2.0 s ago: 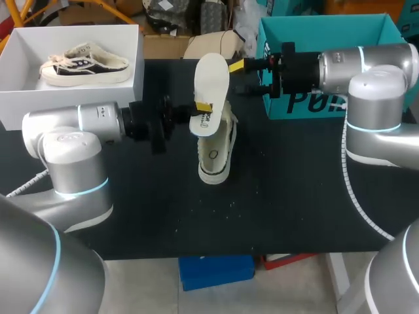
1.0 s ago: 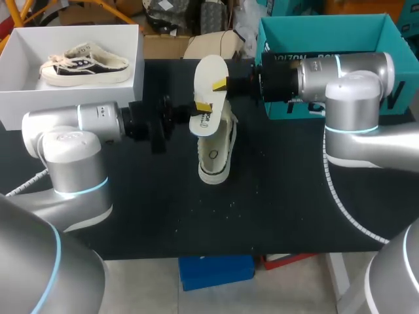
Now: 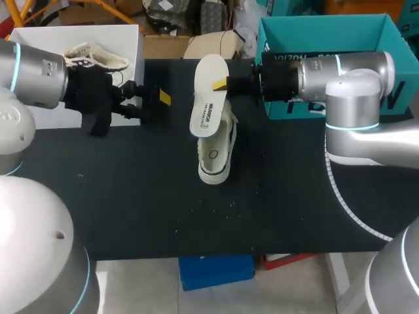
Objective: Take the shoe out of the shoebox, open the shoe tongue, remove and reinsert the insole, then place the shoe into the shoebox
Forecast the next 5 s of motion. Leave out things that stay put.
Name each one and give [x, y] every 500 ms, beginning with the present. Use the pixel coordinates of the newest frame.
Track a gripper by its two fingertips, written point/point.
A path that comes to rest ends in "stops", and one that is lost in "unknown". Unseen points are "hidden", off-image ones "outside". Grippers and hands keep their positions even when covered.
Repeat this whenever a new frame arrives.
robot's left gripper: [169, 103]/[151, 114] [203, 89]/[175, 93] [209, 87]/[175, 87] [216, 89]/[179, 96] [224, 89]/[185, 91] [220, 79]/[183, 82] [223, 58]/[188, 60] [232, 40]/[199, 42] [233, 41]/[200, 43] [222, 68]/[188, 71] [217, 94]/[180, 96]

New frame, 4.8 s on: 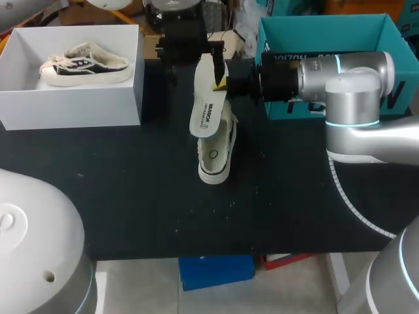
white insole with blue underside: [209, 95] [209, 95] [209, 95] [209, 95] [209, 95] [209, 95] [209, 95] [209, 95] [208, 96] [203, 103] [193, 117]
robot's left gripper: [218, 85]/[182, 86] [221, 97]/[184, 99] [200, 93]/[169, 103] [189, 92]/[168, 109] [186, 90]/[171, 112] [176, 93]/[175, 119] [193, 96]/[195, 122] [205, 97]/[206, 109] [212, 97]/[213, 101] [212, 100]/[212, 101] [196, 117]/[196, 119]
robot's right gripper: [212, 88]/[212, 89] [212, 88]/[212, 89] [212, 88]/[212, 89] [212, 88]/[212, 89] [212, 88]/[212, 89] [212, 88]/[212, 89] [212, 88]/[212, 89] [212, 88]/[212, 89] [212, 88]/[212, 89] [213, 84]/[216, 93] [228, 87]/[241, 107]

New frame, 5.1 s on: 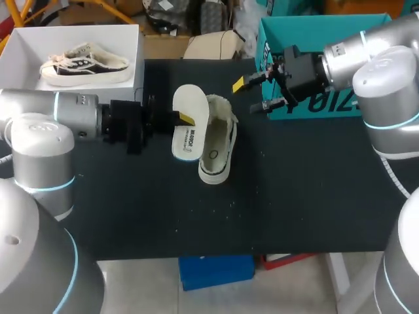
white insole with blue underside: [190, 122] [186, 141] [189, 154] [189, 164] [187, 167] [186, 170] [194, 165] [202, 155] [208, 148] [211, 147] [213, 151]
robot's left gripper: [193, 123]/[193, 125] [190, 142]/[189, 144] [192, 156]/[191, 158] [193, 166]/[191, 168] [194, 167]/[193, 169] [190, 172]/[189, 174] [197, 167]/[195, 169] [205, 157]/[203, 159] [210, 152]/[208, 154] [213, 146]/[212, 148] [222, 139]/[205, 155]
robot's right gripper: [233, 90]/[248, 108] [253, 104]/[273, 115] [273, 118]/[296, 125] [280, 118]/[303, 125] stops

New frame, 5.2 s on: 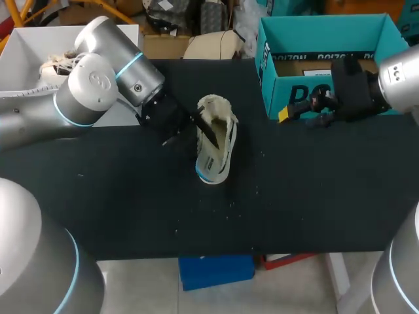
white insole with blue underside: [213, 154] [213, 154] [213, 151] [214, 146] [215, 142] stops
robot's left gripper: [219, 148]/[203, 163] [209, 158]/[199, 166] [206, 164]/[199, 170] [209, 156]/[208, 158] [211, 153]/[209, 154] [211, 146]/[209, 147] [215, 151]/[213, 152] [224, 153]/[208, 164] [208, 147]/[201, 150] [208, 155]/[203, 156] [214, 160]/[212, 161]

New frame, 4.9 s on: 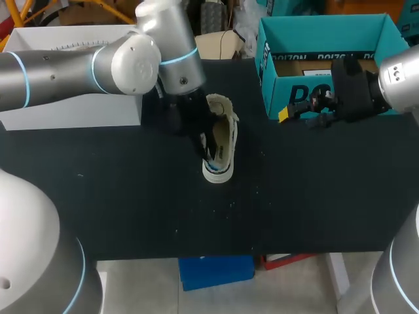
robot's left gripper: [214, 159]/[210, 160] [214, 166]/[214, 166] [223, 161]/[212, 164] [218, 159]/[212, 160] [217, 172]/[217, 172] [228, 154]/[228, 154] [198, 88]/[198, 88] [199, 77]/[199, 77] [216, 86]/[216, 86] [222, 102]/[222, 102] [225, 117]/[225, 117]

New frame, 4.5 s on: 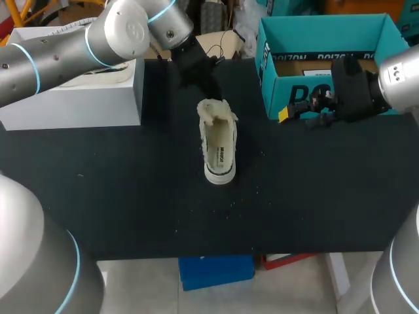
robot's left gripper: [222, 102]/[222, 102] [225, 117]/[225, 117] [230, 123]/[230, 123] [219, 99]/[219, 99] [206, 109]/[206, 109] [218, 124]/[218, 124] [204, 108]/[204, 108] [196, 112]/[194, 113] [189, 112]/[177, 124] [191, 112]/[171, 137] [161, 103]/[151, 127]

